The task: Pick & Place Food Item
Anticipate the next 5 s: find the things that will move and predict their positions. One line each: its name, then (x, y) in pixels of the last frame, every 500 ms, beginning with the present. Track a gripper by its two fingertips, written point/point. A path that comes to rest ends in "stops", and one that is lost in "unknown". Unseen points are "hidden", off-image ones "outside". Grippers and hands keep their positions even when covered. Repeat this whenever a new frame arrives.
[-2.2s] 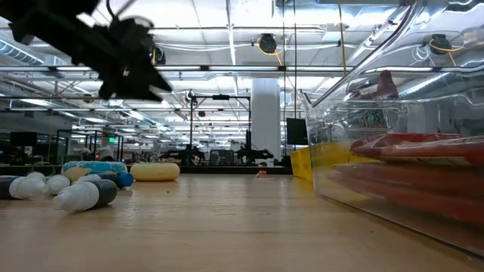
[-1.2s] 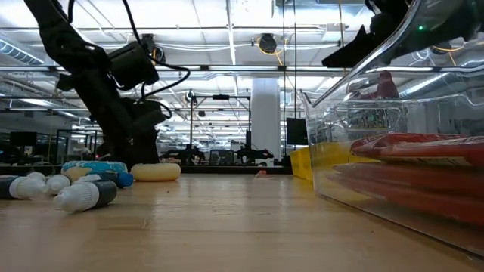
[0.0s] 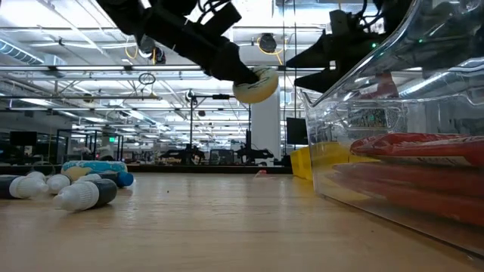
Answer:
white-iced toy donut: (256, 85) (265, 85) (266, 82) (275, 73) (300, 109) (319, 137) (321, 138) (321, 139) (318, 140) (327, 145) (334, 149)
robot's left gripper: (257, 79)/(258, 79) (266, 78)/(267, 78) (265, 77)/(267, 78) (249, 48)/(262, 44) (244, 68)/(258, 65) stops
robot's right gripper: (291, 65)/(297, 81) (279, 65)/(283, 82) (279, 71)/(279, 73) (288, 67)/(288, 67) (317, 110)/(318, 110) (329, 123)/(329, 123) (329, 124)/(329, 124) (329, 127)/(330, 128) (324, 125)/(325, 125) (326, 140)/(326, 140) (324, 142)/(326, 143)

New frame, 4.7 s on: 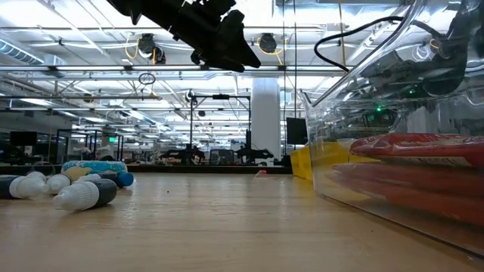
blue-iced toy donut: (94, 172) (94, 172) (94, 172) (94, 172) (94, 172) (94, 172) (94, 172) (94, 172) (97, 170) (188, 116) (237, 80)
robot's left gripper: (243, 69)/(258, 65) (243, 69)/(258, 65) (243, 70)/(258, 65) (243, 70)/(258, 65) (243, 71)/(258, 67) (207, 100)/(219, 98) (106, 150)/(117, 153) (69, 170)/(83, 175) (91, 173)/(97, 173) (186, 113)/(187, 113) (237, 70)/(240, 70)
robot's right gripper: (325, 142)/(325, 142) (324, 142)/(328, 143) (324, 141)/(329, 139) (327, 134)/(332, 128) (318, 122)/(324, 117) (310, 119)/(314, 118) (312, 81)/(314, 83) (315, 83)/(316, 85) (315, 83)/(316, 85) (311, 76)/(314, 81) (288, 61)/(293, 67)

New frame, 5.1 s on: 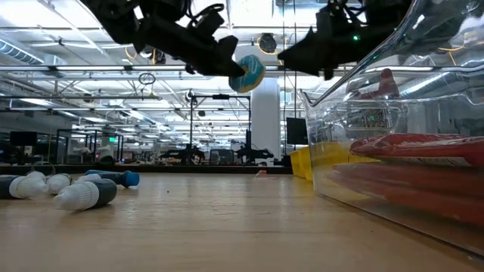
blue-iced toy donut: (247, 73) (250, 76) (254, 77) (280, 86) (302, 119) (310, 143) (313, 147) (311, 146) (310, 145) (312, 148) (316, 154)
robot's left gripper: (241, 74)/(243, 74) (246, 76)/(248, 76) (247, 76)/(251, 75) (236, 57)/(248, 50) (232, 62)/(245, 54) stops
robot's right gripper: (282, 57)/(286, 64) (263, 63)/(268, 71) (263, 67)/(265, 70) (282, 72)/(283, 72) (311, 114)/(312, 114) (314, 139)/(314, 139) (313, 143)/(316, 143) (314, 142)/(320, 139) (315, 141)/(320, 136) (318, 141)/(323, 134) (321, 140)/(326, 133)

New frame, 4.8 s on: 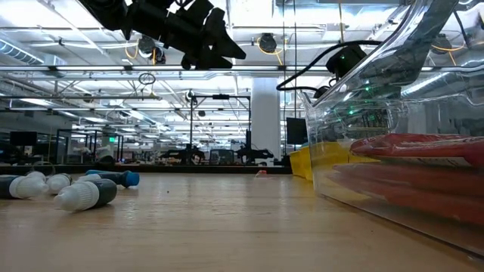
chocolate-striped toy donut: hidden hidden hidden hidden hidden hidden (107, 72) (186, 56) (251, 48) (259, 55) (260, 57)
robot's left gripper: (231, 66)/(244, 57) (231, 68)/(243, 60) (123, 116)/(128, 100) outside outside outside (50, 105)/(51, 103) (208, 39)/(212, 36) (248, 58)/(252, 54) (251, 63)/(255, 60) (253, 62)/(257, 59)
robot's right gripper: (321, 140)/(326, 133) (317, 131)/(324, 126) (309, 81)/(314, 79) (313, 83)/(316, 83) (313, 85)/(317, 84) (313, 85)/(317, 84) (313, 84)/(317, 84) (315, 88)/(319, 88) (297, 62)/(300, 67) (270, 46)/(279, 53) (265, 55)/(273, 60)

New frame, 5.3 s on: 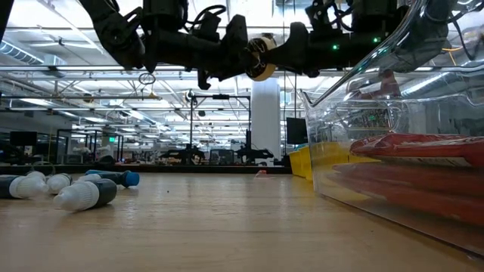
chocolate-striped toy donut: (261, 59) (280, 73) (297, 97) (313, 124) (319, 136) (317, 138) (316, 140) (318, 141) (319, 141) (323, 141) (327, 141)
robot's left gripper: (254, 66)/(259, 62) (234, 51)/(249, 40) (228, 63)/(246, 53) (227, 65)/(245, 54) (227, 66)/(245, 54) (227, 68)/(244, 57) stops
robot's right gripper: (267, 59)/(270, 61) (281, 66)/(282, 67) (323, 114)/(324, 114) (325, 123)/(325, 124) (323, 137)/(324, 138) (322, 138)/(326, 140) (323, 137)/(330, 136) (321, 133)/(327, 129) (317, 127)/(323, 121) (315, 123)/(321, 116) (313, 124)/(317, 117)

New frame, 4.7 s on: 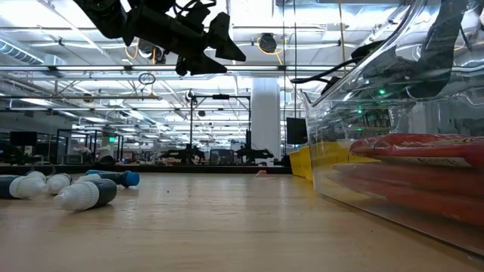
small bottle with white cap: (24, 181) (24, 181) (24, 181) (24, 181) (24, 181) (24, 181) (24, 181) (38, 177) (112, 134) (210, 76) (239, 75)
robot's left gripper: (226, 70)/(244, 59) (226, 70)/(244, 59) (226, 70)/(244, 59) (228, 87)/(242, 79) (154, 151)/(142, 148) (49, 167)/outside (49, 185)/outside (53, 188)/(29, 191) (112, 143)/(105, 145) (229, 63)/(228, 67) (247, 79)/(246, 86)
robot's right gripper: (320, 127)/(325, 119) (313, 123)/(317, 115) (314, 116)/(318, 107) (307, 104)/(313, 100) (319, 65)/(322, 66) (321, 74)/(323, 75) (322, 77)/(324, 78) (322, 77)/(324, 78) (322, 77)/(324, 79) (307, 76)/(311, 83) (265, 69)/(273, 85)

